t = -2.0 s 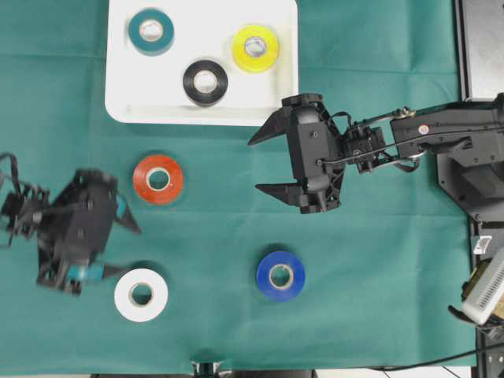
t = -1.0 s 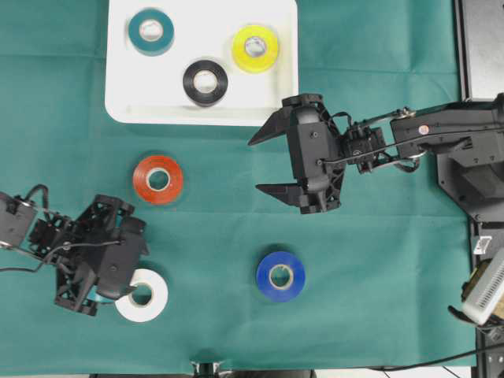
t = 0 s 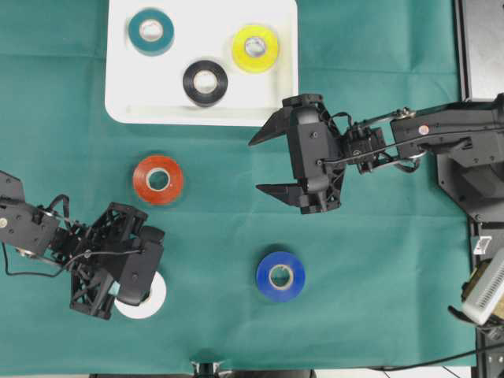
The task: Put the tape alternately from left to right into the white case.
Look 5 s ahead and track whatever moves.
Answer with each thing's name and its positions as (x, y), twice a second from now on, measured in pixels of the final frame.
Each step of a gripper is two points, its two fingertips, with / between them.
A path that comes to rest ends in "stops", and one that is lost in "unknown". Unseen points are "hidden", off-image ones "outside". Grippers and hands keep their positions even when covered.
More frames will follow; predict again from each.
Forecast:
white tape roll: (139, 293) (139, 291) (143, 299) (151, 234) (155, 159) (149, 97) (148, 76) stops
robot's left gripper: (155, 267)/(149, 284) (154, 268)/(149, 282) (156, 276)/(151, 291) (166, 213)/(162, 228) (164, 128)/(163, 142) (154, 68)/(156, 83) (150, 48)/(154, 62) (145, 41)/(154, 79) (144, 43)/(154, 89) (146, 57)/(154, 104) (141, 98)/(141, 147)

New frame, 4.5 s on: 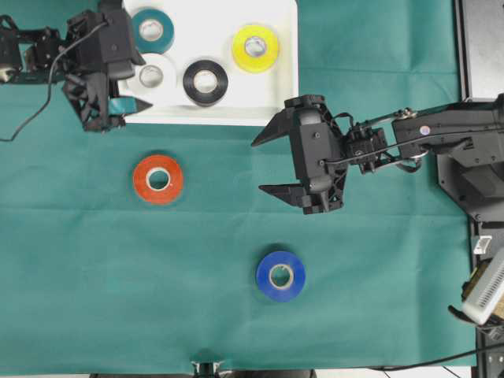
robot's left gripper: (146, 58)/(154, 105) (141, 99)/(141, 148) (139, 130)/(133, 180) stops
robot's right gripper: (262, 189)/(258, 148) (262, 189)/(258, 148) (262, 189)/(258, 148) (267, 204)/(261, 164) (288, 264)/(273, 224) (302, 283)/(283, 244) (293, 285)/(275, 248) (286, 284)/(269, 247) (279, 280)/(263, 244) (275, 275)/(265, 251) (271, 266)/(268, 261)

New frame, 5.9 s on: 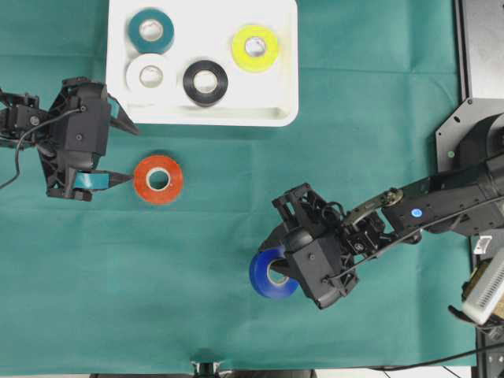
blue tape roll: (276, 272) (259, 214) (243, 157) (249, 90) (254, 72) (254, 71) (250, 70) (247, 68) stops
robot's left gripper: (140, 130)/(133, 180) (140, 130)/(133, 180) (140, 130)/(133, 180) (140, 130)/(133, 180) (140, 130)/(133, 180) (140, 130)/(133, 179) (140, 130)/(134, 179) (141, 130)/(134, 179) (141, 130)/(134, 179) (141, 130)/(134, 179) (150, 132)/(144, 181)
robot's right gripper: (270, 263)/(268, 257) (254, 222)/(253, 216) (241, 147)/(241, 141) (250, 73)/(251, 67) (256, 60)/(257, 54) (256, 60)/(257, 54) (256, 80)/(264, 40) (255, 84)/(263, 44) (261, 130)/(262, 87) (266, 153)/(264, 110) (266, 153)/(264, 110)

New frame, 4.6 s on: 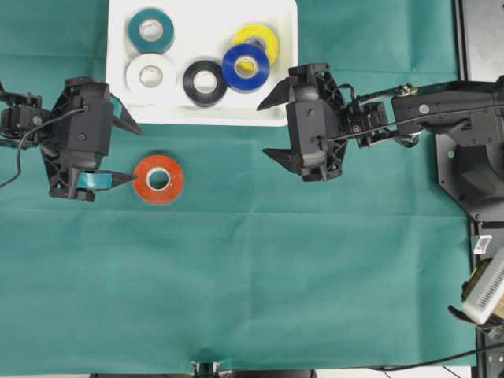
red tape roll: (157, 180) (157, 180) (158, 180) (159, 177) (161, 174) (163, 169) (177, 121) (194, 68) (207, 31) (208, 16) (210, 14)
robot's left gripper: (142, 130)/(136, 179) (155, 134)/(148, 183) (167, 139)/(161, 184) (168, 146)/(165, 169) (165, 152)/(164, 164) (170, 147)/(169, 160) (181, 99)/(181, 112) (193, 39)/(196, 52) outside/(209, 12) outside/(207, 2) outside/(212, 19)

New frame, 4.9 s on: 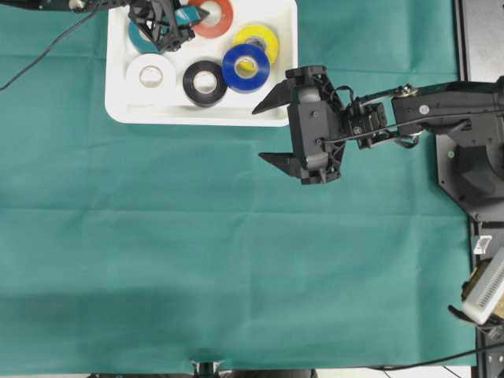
robot's left gripper: outside/(214, 17) outside/(211, 21) (192, 2)/(206, 46) (186, 52)/(193, 98) (177, 87)/(179, 133) (176, 95)/(176, 142) (157, 121)/(153, 169) (138, 120)/(133, 169) (119, 116)/(114, 166) (102, 112)/(97, 163) (69, 105)/(64, 158)
robot's right gripper: (262, 157)/(259, 113) (262, 157)/(259, 113) (262, 157)/(259, 114) (262, 157)/(259, 114) (264, 158)/(260, 115) (265, 160)/(262, 117) (288, 159)/(285, 115) (316, 158)/(314, 112) (346, 155)/(345, 110) (377, 146)/(379, 102) (378, 147)/(381, 102)

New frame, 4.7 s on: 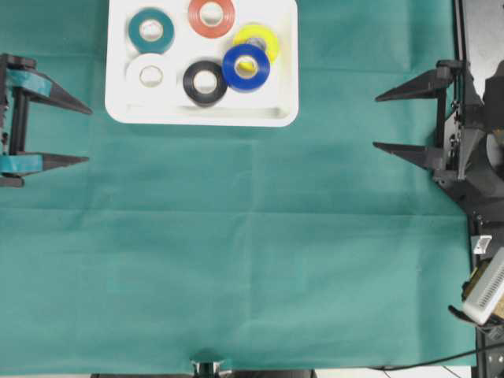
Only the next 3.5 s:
robot's left gripper: (90, 109)/(86, 161) (54, 102)/(50, 157) (32, 100)/(28, 155) (28, 103)/(23, 157) stops

